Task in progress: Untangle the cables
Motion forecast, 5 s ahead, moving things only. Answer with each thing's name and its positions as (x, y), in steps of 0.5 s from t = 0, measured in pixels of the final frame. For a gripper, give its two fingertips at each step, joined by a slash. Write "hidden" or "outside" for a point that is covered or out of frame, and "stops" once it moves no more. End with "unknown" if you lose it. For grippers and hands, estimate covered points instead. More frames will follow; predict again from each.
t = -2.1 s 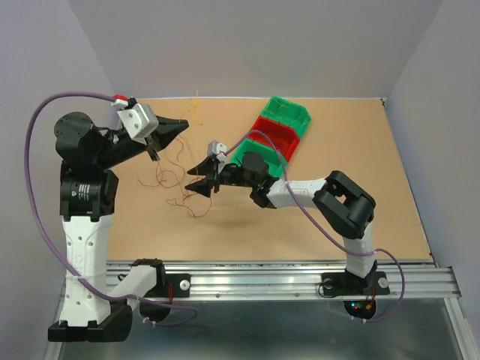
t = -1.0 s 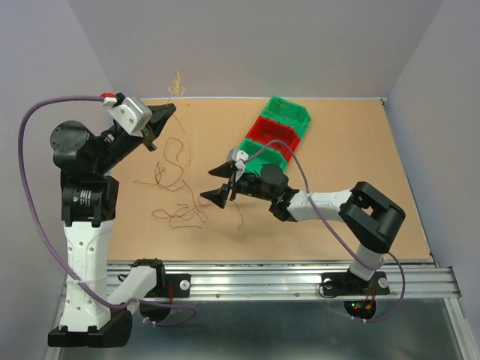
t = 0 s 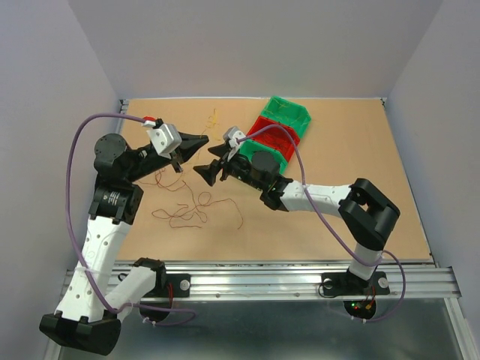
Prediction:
yellow cable: (210, 128) (213, 128) (215, 129) (214, 133) (214, 135) (219, 138) (229, 132) (231, 139) (231, 150) (230, 168) (231, 181)
robot's left gripper: (209, 137)/(209, 137) (211, 137)/(211, 137) (212, 141)/(212, 141) (211, 138)/(211, 138) (210, 136)/(210, 136) (217, 137)/(217, 137) (224, 143)/(224, 143) (224, 150)/(224, 150) (223, 160)/(223, 160) (221, 166)/(221, 166) (222, 171)/(222, 171)
robot's right gripper: (193, 165)/(208, 148) (190, 172)/(202, 153) (190, 167)/(198, 155) (198, 157)/(205, 150) (204, 158)/(204, 158) (207, 163)/(207, 163) (221, 135)/(221, 135) (227, 131)/(227, 131) (231, 148)/(236, 141) (226, 159)/(233, 145) (223, 168)/(228, 153)

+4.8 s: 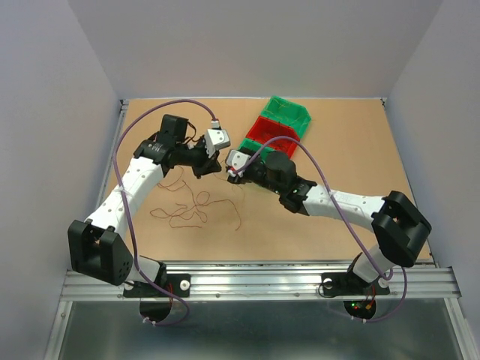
yellow cable: (231, 178) (232, 184) (223, 191) (247, 147) (272, 103) (282, 108) (286, 111) (281, 110) (283, 112) (284, 114) (281, 123)
green bin: (259, 163) (259, 163) (259, 163) (259, 163) (259, 163) (259, 163) (259, 163) (259, 163) (258, 163) (258, 164) (247, 174)
red bin: (273, 138) (273, 138) (273, 138) (273, 138) (273, 138) (273, 138) (273, 138) (273, 138) (273, 139) (272, 139) (266, 148)
green bin: (287, 116) (287, 116) (287, 116) (287, 116) (287, 116) (287, 116) (287, 116) (286, 116) (286, 117) (286, 117) (283, 126)
robot's left gripper: (222, 169)/(222, 169) (222, 172)/(222, 173) (212, 149)/(221, 166) (201, 139)/(214, 156) (187, 134)/(201, 147) (189, 135)/(203, 148) (189, 136)/(203, 148) (190, 136)/(203, 148) (190, 139)/(204, 151) (183, 136)/(201, 151) (174, 140)/(193, 154)
robot's right gripper: (225, 165)/(231, 150) (225, 167)/(226, 166) (230, 171)/(230, 171) (253, 130)/(253, 130) (293, 76)/(293, 76) (318, 78)/(318, 78) (307, 98)/(307, 98) (285, 114)/(285, 114) (284, 119)/(286, 119) (276, 101)/(293, 98) (233, 192)/(244, 176)

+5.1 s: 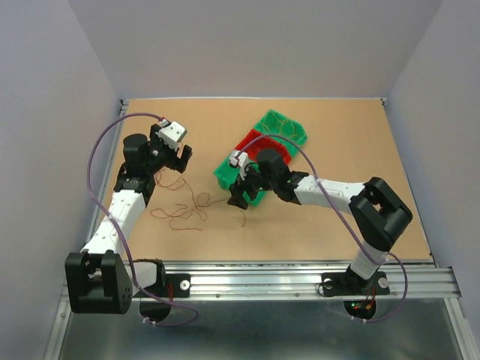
brown cable: (197, 209) (196, 211) (196, 211) (196, 211) (196, 211) (195, 214) (212, 196) (215, 166) (236, 151) (249, 150) (240, 161)
robot's left gripper: (171, 139)/(192, 152) (172, 141)/(192, 155) (172, 141)/(192, 155) (173, 142)/(192, 155) (173, 142)/(192, 155) (173, 142)/(192, 155) (185, 143)/(200, 161) (192, 147)/(205, 167) (183, 142)/(199, 159) stops
robot's right gripper: (227, 201)/(234, 183) (228, 201)/(232, 191) (231, 190)/(242, 172) (223, 200)/(230, 182) (222, 219)/(228, 203) (227, 213)/(227, 213) (231, 176)/(231, 176) (248, 144)/(248, 144) (261, 130)/(261, 130) (275, 130)/(275, 130) (253, 159)/(253, 159)

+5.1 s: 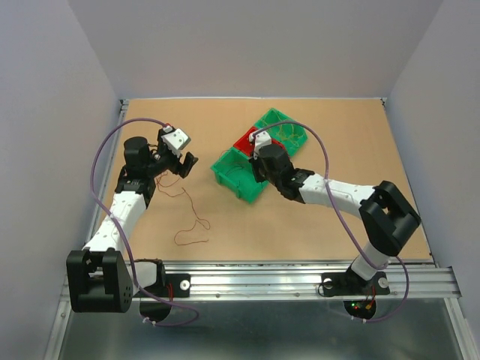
robot's left gripper: (181, 142)/(198, 158) (183, 146)/(199, 162) (184, 148)/(200, 164) (184, 149)/(200, 164) (184, 149)/(200, 164) (184, 149)/(200, 164) (184, 149)/(200, 164) (181, 149)/(197, 163) (154, 140)/(177, 150) (147, 136)/(171, 144) (145, 134)/(170, 143)
robot's right gripper: (253, 164)/(253, 164) (241, 170)/(241, 170) (239, 173)/(240, 172) (232, 156)/(244, 149) (224, 157)/(238, 149) (230, 155)/(230, 155) (230, 169)/(230, 169) (228, 158)/(234, 154) (216, 179)/(229, 164) (199, 210)/(208, 189) (184, 203)/(197, 186)

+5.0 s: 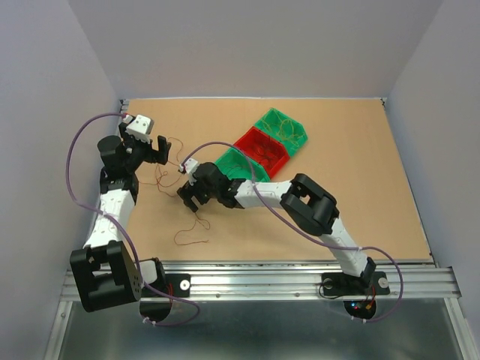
red cable: (185, 210) (188, 211) (202, 198) (213, 184) (209, 173) (213, 150) (209, 140) (207, 132) (209, 127) (210, 121) (207, 117)
reddish-brown cable: (167, 166) (168, 167) (183, 170) (196, 170) (191, 163) (200, 156) (196, 160) (196, 165) (199, 164) (196, 159) (196, 159)
robot's left gripper: (145, 134)/(170, 143) (146, 134)/(171, 143) (149, 134)/(173, 144) (156, 135)/(178, 147) (166, 138)/(184, 154) (175, 147)/(188, 166) (189, 149)/(198, 173) (202, 156)/(209, 177) (203, 161)/(209, 182) (197, 161)/(200, 185) (199, 168)/(201, 193)
robot's right gripper: (184, 203)/(197, 186) (192, 193)/(192, 193) (204, 159)/(204, 159) (210, 147)/(210, 147) (208, 131)/(208, 131) (215, 109)/(215, 109) (211, 91)/(211, 91) (201, 86)/(201, 86) (208, 71)/(208, 71) (211, 66)/(211, 66) (208, 63)/(208, 63)

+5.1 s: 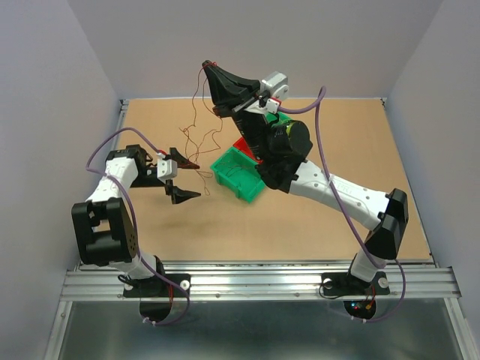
red cable: (205, 116) (204, 115) (197, 116) (197, 113) (206, 115) (232, 121) (240, 131) (248, 141) (251, 140) (245, 136) (241, 134)
reddish-brown cable: (197, 159) (197, 160) (194, 161) (192, 155) (196, 161) (209, 164) (187, 161) (165, 157) (153, 155) stops
robot's left gripper: (199, 167)/(201, 194) (198, 162)/(199, 187) (203, 162)/(204, 187) (206, 173)/(206, 173) (203, 167)/(203, 167) (203, 181)/(203, 181) (158, 143)/(158, 143) (145, 138)/(145, 138) (144, 138)/(144, 138) (143, 135)/(143, 135) (140, 135)/(140, 135)
robot's right gripper: (206, 62)/(206, 62) (205, 57)/(205, 57) (196, 57)/(196, 57) (191, 57)/(191, 57) (202, 60)/(202, 60) (249, 67)/(249, 67) (352, 98)/(352, 98) (304, 113)/(304, 113) (268, 106)/(268, 106) (253, 118)/(253, 118) (243, 98)/(243, 98)

